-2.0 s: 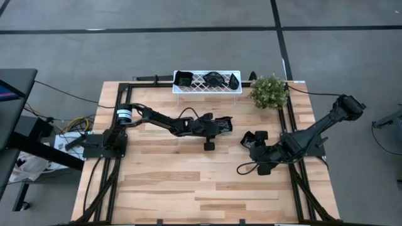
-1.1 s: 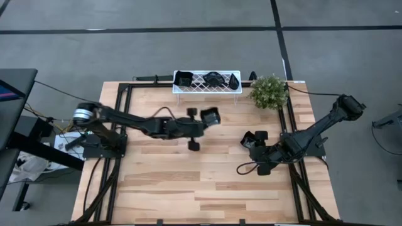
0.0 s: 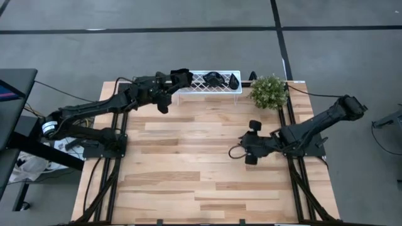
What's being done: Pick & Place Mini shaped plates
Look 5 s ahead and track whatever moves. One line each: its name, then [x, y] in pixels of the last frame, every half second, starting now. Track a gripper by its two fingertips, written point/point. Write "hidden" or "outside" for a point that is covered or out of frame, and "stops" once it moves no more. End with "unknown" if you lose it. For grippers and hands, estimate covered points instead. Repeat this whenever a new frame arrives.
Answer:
robot's left gripper: [178, 89]/[178, 89] [177, 86]/[177, 86] [179, 84]/[179, 84] [178, 83]/[178, 83] [178, 81]/[178, 82] [178, 79]/[178, 83] [177, 75]/[178, 81] [181, 102]/[181, 106] [187, 136]/[186, 141] stops
robot's right gripper: [239, 144]/[239, 139] [234, 139]/[235, 134] [234, 139]/[235, 134] [234, 139]/[235, 134] [234, 139]/[235, 134] [234, 139]/[235, 134] [235, 148]/[235, 143] [242, 156]/[242, 152] [255, 153]/[256, 148] [253, 150]/[255, 146] [258, 143]/[261, 139]

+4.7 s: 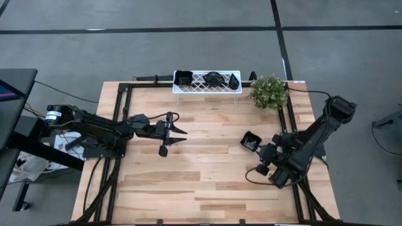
black square mini plate: [251, 141] [251, 141] [250, 141] [250, 141] [244, 144] [236, 148] [234, 149] [234, 149] [234, 149] [231, 149] [214, 149]
robot's right gripper: [255, 151]/[257, 147] [260, 133]/[263, 131] [260, 130]/[264, 128] [255, 130]/[259, 127] [252, 135]/[255, 133] [239, 141]/[241, 138] [234, 146]/[235, 142] [251, 148]/[253, 144] [250, 149]/[252, 145] [241, 150]/[241, 146] [225, 151]/[225, 147]

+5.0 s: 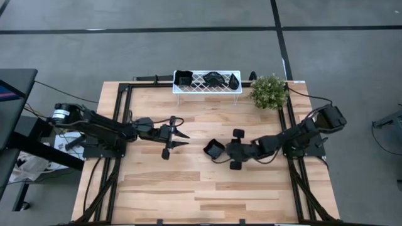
black square mini plate: [214, 149] [213, 149] [211, 148] [210, 148] [210, 148] [209, 146] [206, 142] stops
robot's left gripper: [190, 138]/[189, 143] [196, 128]/[196, 133] [199, 133]/[199, 137] [199, 135]/[199, 140] [199, 137]/[198, 142] [195, 133]/[195, 139] [194, 135]/[194, 140] [197, 135]/[196, 140] [199, 129]/[200, 133] [197, 128]/[199, 132] [196, 133]/[198, 136]
robot's right gripper: [225, 151]/[225, 147] [221, 144]/[222, 140] [221, 148]/[221, 143] [227, 153]/[227, 149] [224, 161]/[223, 156] [221, 164]/[220, 160] [213, 151]/[212, 147] [210, 145]/[210, 141] [223, 140]/[223, 136] [227, 144]/[228, 140] [227, 145]/[227, 140]

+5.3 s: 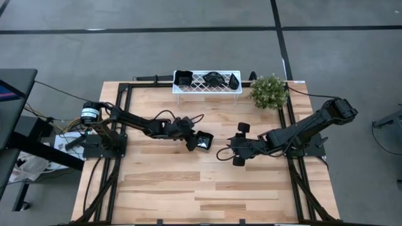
black square mini plate: [203, 141] [203, 141] [203, 141] [203, 141] [203, 141] [202, 142] [200, 137] [193, 111] [185, 85] [182, 70] [184, 72]
robot's left gripper: [195, 132]/[197, 135] [194, 132]/[198, 137] [195, 134]/[198, 139] [196, 134]/[200, 139] [197, 135]/[200, 138] [200, 135]/[200, 137] [201, 135]/[201, 135] [194, 109]/[194, 109] [170, 68]/[170, 68] [178, 66]/[178, 66] [178, 67]/[179, 67]

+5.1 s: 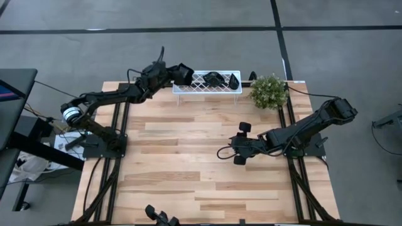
robot's left gripper: [178, 67]/[179, 68] [176, 66]/[180, 67] [170, 56]/[174, 58] [179, 46]/[181, 48] [180, 43]/[182, 45] [173, 42]/[175, 43] [171, 46]/[173, 47] [177, 57]/[178, 59] [175, 106]/[175, 108] [155, 132]/[154, 134] [147, 135]/[146, 137]
robot's right gripper: [228, 144]/[229, 139] [228, 144]/[229, 139] [228, 144]/[229, 139] [228, 142]/[229, 138] [227, 142]/[228, 138] [227, 143]/[227, 138] [227, 143]/[228, 138] [227, 144]/[228, 139] [224, 146]/[225, 141] [216, 149]/[217, 145] [221, 153]/[219, 149]

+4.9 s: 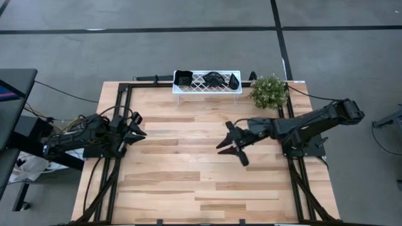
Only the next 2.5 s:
robot's left gripper: [147, 135]/[146, 137] [148, 131]/[147, 134] [149, 128]/[148, 130] [154, 123]/[154, 125] [155, 119]/[155, 121] [154, 119]/[154, 121]
robot's right gripper: [217, 154]/[216, 149] [248, 146]/[245, 140] [260, 141]/[258, 136] [252, 137]/[251, 133] stops

